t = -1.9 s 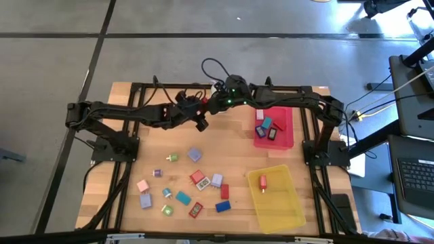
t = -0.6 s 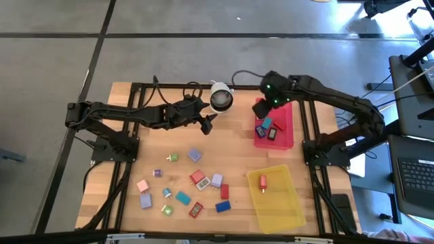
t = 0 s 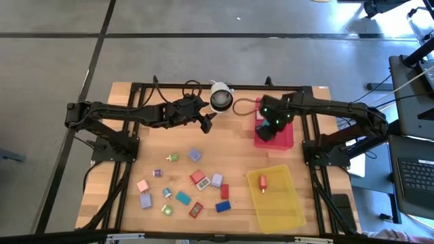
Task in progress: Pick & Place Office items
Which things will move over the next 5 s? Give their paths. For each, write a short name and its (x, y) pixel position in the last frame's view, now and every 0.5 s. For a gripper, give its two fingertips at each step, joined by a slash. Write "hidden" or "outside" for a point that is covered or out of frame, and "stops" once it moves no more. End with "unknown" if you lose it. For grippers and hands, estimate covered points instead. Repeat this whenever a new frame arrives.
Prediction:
red plug adapter: hidden (281, 173) hidden hidden hidden hidden (270, 176) stops
lavender plug adapter: (195, 155) (195, 155) (195, 155) (195, 155) (195, 155) (195, 155) (195, 155) (195, 155) (195, 155) (198, 152) (207, 144)
robot's left gripper: (210, 104)/(217, 113) (209, 105)/(216, 114) (207, 107)/(214, 116) (207, 108)/(214, 118) (204, 128)/(207, 138) (202, 135)/(199, 147) (199, 142)/(195, 154) (196, 146)/(192, 157) (195, 153)/(192, 163) (197, 153)/(195, 159) (202, 147)/(201, 152)
robot's right gripper: (266, 137)/(269, 134) (278, 173)/(279, 169) (277, 186)/(279, 182) (270, 177)/(273, 171) (271, 180)/(275, 173) (267, 176)/(274, 173) (243, 167)/(249, 166) (238, 156)/(243, 155) (237, 150)/(242, 149) (236, 149)/(242, 148) (234, 141)/(239, 138)

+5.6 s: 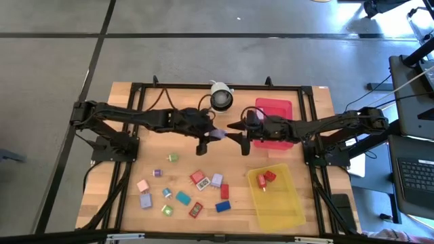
lavender plug adapter: (218, 134) (221, 134) (222, 134) (224, 133) (224, 132) (231, 131) (249, 160) (261, 184) (265, 190) (269, 197) (265, 195)
robot's left gripper: (221, 134)/(221, 139) (226, 131)/(226, 137) (225, 135)/(225, 140) (229, 134)/(228, 140) (228, 133)/(228, 139) (227, 128)/(229, 137) (221, 130)/(223, 138) (212, 130)/(214, 137) (207, 133)/(210, 139) (198, 137)/(201, 145) (180, 147)/(183, 156)
robot's right gripper: (225, 134)/(227, 126) (224, 132)/(226, 122) (224, 139)/(225, 129) (224, 138)/(225, 128) (225, 135)/(225, 130) (228, 132)/(229, 128) (249, 159)/(251, 157) (270, 191)/(275, 189) (270, 193)/(275, 191) (267, 194)/(272, 191) (268, 194)/(271, 191)

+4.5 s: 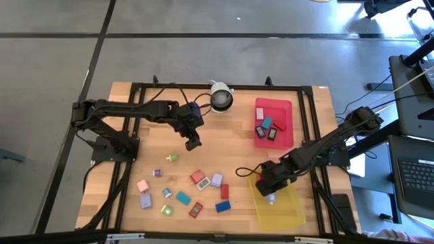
small green plug adapter: (173, 157) hidden hidden hidden hidden hidden hidden (224, 129) (229, 129) hidden hidden
robot's left gripper: (198, 137)/(201, 145) (180, 147)/(183, 156) (177, 148)/(175, 159) (171, 152)/(170, 163) (173, 154)/(174, 162) (185, 153)/(186, 159) (213, 129)/(214, 136) (225, 123)/(226, 131) (232, 127)/(233, 134) (234, 128)/(235, 135) (233, 125)/(235, 133)
robot's right gripper: (267, 194)/(272, 191) (268, 194)/(271, 191) (270, 195)/(272, 192) (272, 196)/(274, 192) (272, 196)/(274, 192) (268, 193)/(271, 189) (257, 167)/(259, 164) (239, 126)/(241, 124) (231, 128)/(236, 125) (229, 130)/(233, 128) (230, 129)/(232, 128)

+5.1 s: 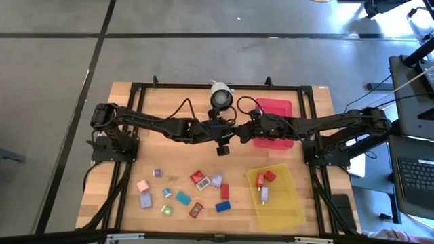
small green plug adapter: hidden hidden (264, 182) hidden hidden hidden hidden (269, 190) stops
small purple plug adapter: (157, 173) (157, 173) (157, 173) (157, 173) (157, 173) hidden hidden hidden hidden hidden (227, 133)
robot's left gripper: (234, 126)/(236, 134) (231, 132)/(235, 142) (227, 132)/(230, 143) (210, 133)/(215, 141) (183, 153)/(187, 161) (160, 161)/(160, 172) (156, 168)/(155, 178) (155, 168)/(155, 177) (159, 173)/(159, 178) (195, 156)/(195, 162) (230, 133)/(231, 140)
robot's right gripper: (230, 129)/(233, 127) (243, 147)/(245, 145) (273, 189)/(275, 186) (271, 192)/(274, 188) (269, 192)/(274, 186) (276, 199)/(281, 192) (285, 196)/(289, 188) (287, 193)/(291, 187) (276, 181)/(279, 176) (254, 140)/(257, 137) (238, 135)/(241, 123)

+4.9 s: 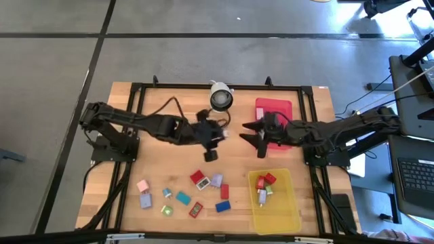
small purple plug adapter: (224, 134) (237, 131) (237, 130) (236, 130) (236, 130) (241, 134) (251, 146) (261, 158) hidden hidden hidden
robot's left gripper: (223, 132)/(224, 139) (236, 129)/(237, 136) (237, 129)/(238, 136) (235, 130)/(236, 137) (235, 130)/(237, 136) (237, 129)/(238, 135) (237, 126)/(239, 134) (235, 120)/(239, 131) (231, 121)/(236, 132) (225, 125)/(230, 135) (223, 132)/(227, 142)
robot's right gripper: (240, 135)/(242, 125) (235, 139)/(236, 125) (231, 139)/(233, 126) (232, 136)/(233, 124) (235, 132)/(237, 121) (234, 135)/(236, 125) (235, 132)/(236, 125) (249, 142)/(250, 137) (276, 188)/(276, 183) (277, 198)/(278, 192) (276, 199)/(279, 191)

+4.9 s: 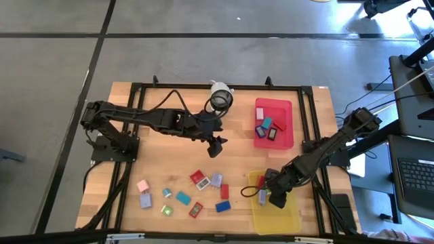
red plug adapter: (197, 177) (197, 177) hidden hidden hidden hidden hidden hidden hidden hidden (235, 165)
robot's left gripper: (223, 131)/(227, 141) (208, 149)/(209, 160) (195, 159)/(200, 168) (195, 165)/(200, 174) (196, 171)/(200, 181) (196, 169)/(201, 178) (195, 163)/(198, 170) (193, 164)/(198, 173) (192, 167)/(197, 176) (196, 172)/(198, 176) (225, 165)/(226, 170)
robot's right gripper: (276, 198)/(279, 191) (287, 206)/(290, 198) (293, 199)/(295, 191) (281, 185)/(284, 178) (272, 179)/(275, 173) (267, 173)/(272, 168) (264, 164)/(269, 159) (262, 163)/(266, 158) (261, 163)/(266, 158) (260, 160)/(265, 155) (244, 165)/(245, 155)

